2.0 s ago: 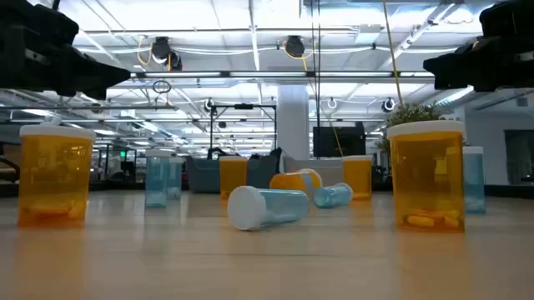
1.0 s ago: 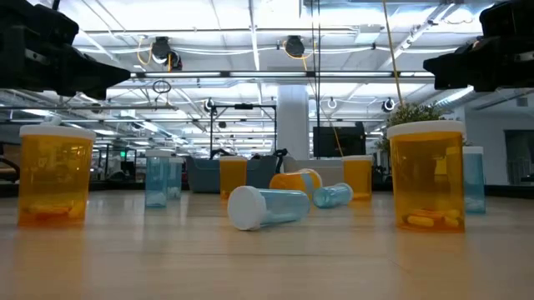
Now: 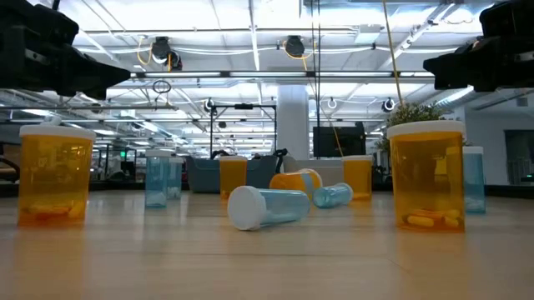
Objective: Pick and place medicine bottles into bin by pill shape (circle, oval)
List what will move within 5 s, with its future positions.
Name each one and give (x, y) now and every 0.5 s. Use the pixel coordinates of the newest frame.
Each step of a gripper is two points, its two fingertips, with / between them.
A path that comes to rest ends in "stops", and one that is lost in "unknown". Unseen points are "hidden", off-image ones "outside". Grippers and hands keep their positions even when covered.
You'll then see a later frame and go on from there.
robot's left gripper: (130, 76)/(129, 75) (130, 76)/(129, 75) (130, 76)/(129, 75) (130, 76)/(129, 75) (130, 76)/(129, 75) (130, 52)/(129, 51) outside outside outside outside outside
robot's right gripper: (429, 76)/(429, 76) (429, 76)/(429, 76) (429, 76)/(429, 76) (429, 76)/(429, 76) (429, 76)/(429, 76) (429, 76)/(429, 76) (429, 76)/(429, 76) (429, 76)/(429, 76) (421, 62)/(421, 62) outside outside

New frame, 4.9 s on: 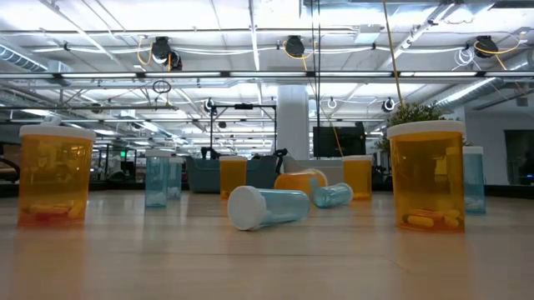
orange pill bottle with white cap: (233, 178) (233, 178) (233, 178) (233, 178) (233, 178) (233, 178) (233, 178) (233, 178) (233, 178) (231, 178) (230, 159)
robot's left gripper: outside (183, 3)/(182, 1) (207, 57)/(203, 48) (235, 77)/(232, 70) (238, 113)/(234, 108) (239, 141)/(234, 142) (241, 151)/(237, 154) (237, 161)/(233, 167) (236, 167)/(233, 172) (233, 168)/(231, 172) (231, 154)/(228, 158)
robot's right gripper: outside (376, 18)/(376, 18) (375, 32)/(375, 32) (375, 33)/(375, 33) (379, 37)/(379, 37) stops

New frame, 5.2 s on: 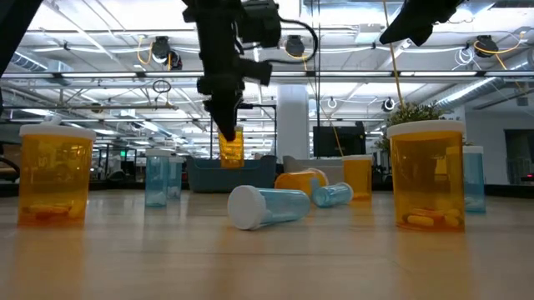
orange pill bottle with white cap: (231, 147) (224, 92) (221, 87) (220, 99) (220, 137) (216, 157) (213, 173) (213, 176) stops
robot's left gripper: (233, 137)/(230, 139) (225, 87)/(226, 88) (220, 82)/(222, 85) (219, 93)/(223, 95) (219, 134)/(222, 136) (214, 161)/(217, 164) (213, 162)/(217, 166) (217, 157)/(221, 163) (227, 120)/(233, 123) (247, 94)/(254, 93) (256, 96)/(260, 97)
robot's right gripper: (382, 40)/(382, 40) (381, 39)/(381, 39) (375, 32)/(375, 32) (375, 32)/(375, 32) (375, 32)/(375, 32) (375, 33)/(375, 33) (375, 33)/(375, 33) (375, 32)/(375, 32) (375, 35)/(375, 35) (373, 68)/(373, 68) (392, 118)/(392, 118)

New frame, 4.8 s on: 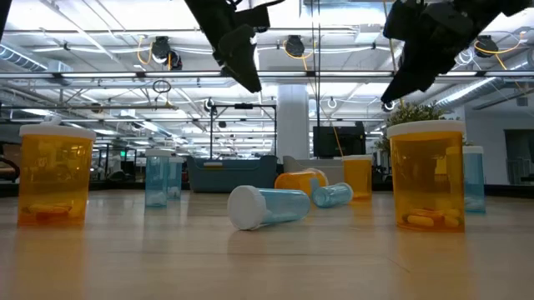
orange pill bottle with white cap: (357, 178) (357, 178) (357, 178) (356, 178) (355, 178) (353, 178) (354, 174) (354, 171) (347, 162) (343, 156) (340, 152)
robot's left gripper: (255, 93)/(260, 93) (257, 96)/(260, 96) (265, 92)/(268, 90) (276, 83)/(280, 80) (276, 83)/(280, 81) (276, 83)/(280, 81) (277, 83)/(280, 80) (276, 75)/(281, 76) (298, 95)/(300, 95) (317, 119)/(322, 118) (328, 136)/(335, 137)
robot's right gripper: (385, 99)/(385, 99) (401, 145)/(400, 147) (399, 157)/(395, 161) (393, 177)/(389, 177) (378, 199)/(374, 197) (363, 209)/(361, 206) (363, 213)/(362, 210) (357, 195)/(355, 194) (345, 182)/(346, 182) (340, 175)/(340, 175) (339, 174)/(339, 173)

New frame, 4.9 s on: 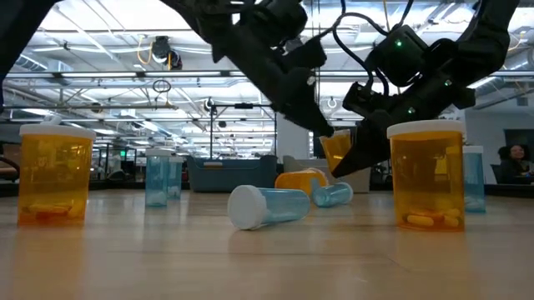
orange pill bottle with white cap: (340, 152) (340, 152) (340, 152) (340, 152) (335, 153) (323, 148) (282, 128) (244, 122) (239, 152) (240, 167) (240, 173)
robot's left gripper: (327, 132)/(334, 133) (335, 137)/(343, 138) (336, 138)/(342, 140) (338, 140)/(343, 141) (338, 140)/(342, 141) (324, 137)/(327, 140) (283, 100)/(286, 102) (242, 117)/(248, 119) (238, 148)/(246, 151) (240, 157)/(250, 160) (240, 163)/(250, 168)
robot's right gripper: (339, 174)/(339, 174) (338, 173)/(338, 173) (339, 173)/(338, 173) (339, 173)/(338, 173) (339, 174)/(338, 173) (347, 175)/(345, 173) (374, 139)/(368, 142) (378, 124)/(372, 129) (377, 123)/(370, 128) (381, 131)/(374, 134) (377, 126)/(370, 130)

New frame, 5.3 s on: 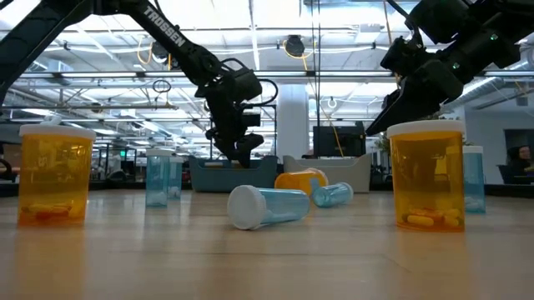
orange pill bottle with blue tape: (301, 185) (301, 185) (301, 185) (301, 185) (301, 185) (299, 185) (295, 185) (294, 178) (296, 149) (321, 64) (365, 26)
robot's left gripper: (239, 163)/(249, 168) (235, 156)/(249, 163) (241, 120)/(253, 123) (259, 116)/(269, 117) (279, 135)/(299, 136) (284, 164)/(307, 169) (285, 183)/(305, 188) (289, 184)/(300, 188) (291, 151)/(300, 152) (317, 70)/(328, 62) (370, 32)/(382, 16)
robot's right gripper: (377, 126)/(370, 130) (377, 126)/(370, 130) (376, 125)/(370, 130) (375, 124)/(371, 131) (380, 121)/(373, 130) (383, 123)/(374, 131) (382, 122)/(374, 130) (382, 122)/(374, 130) (381, 122)/(373, 129) (359, 80)/(353, 97) (363, 61)/(356, 81)

